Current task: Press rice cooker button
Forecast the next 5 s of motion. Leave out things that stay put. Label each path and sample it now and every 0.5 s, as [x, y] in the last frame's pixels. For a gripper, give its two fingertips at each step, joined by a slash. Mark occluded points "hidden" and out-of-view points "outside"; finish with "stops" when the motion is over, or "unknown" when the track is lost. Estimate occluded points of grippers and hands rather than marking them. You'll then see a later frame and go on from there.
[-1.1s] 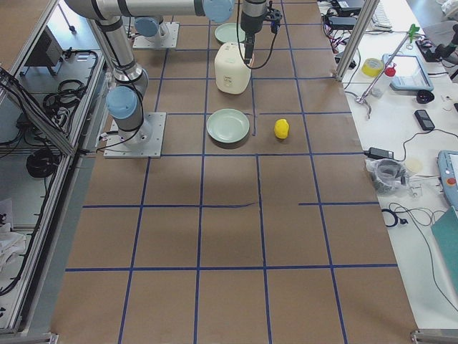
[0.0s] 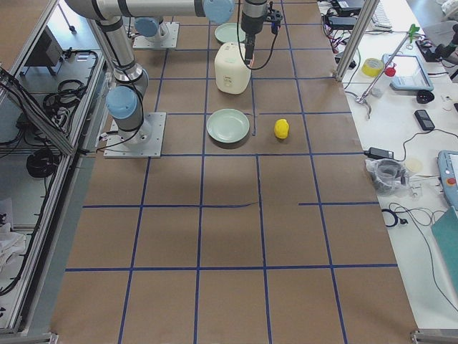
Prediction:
cream rice cooker lid: [234, 54] [234, 54] [234, 54] [234, 54] [234, 54] [234, 54] [234, 50] [234, 45] [235, 41] [235, 37] [235, 33]
robot gripper: [247, 64]/[248, 64] [246, 66]/[248, 66] [241, 60]/[243, 60] [236, 57]/[238, 57] [234, 57]/[236, 57] [231, 57]/[233, 57] [234, 55]/[236, 55] [237, 52]/[239, 52] [239, 49]/[242, 49] [244, 53]/[246, 53] [248, 57]/[251, 57]

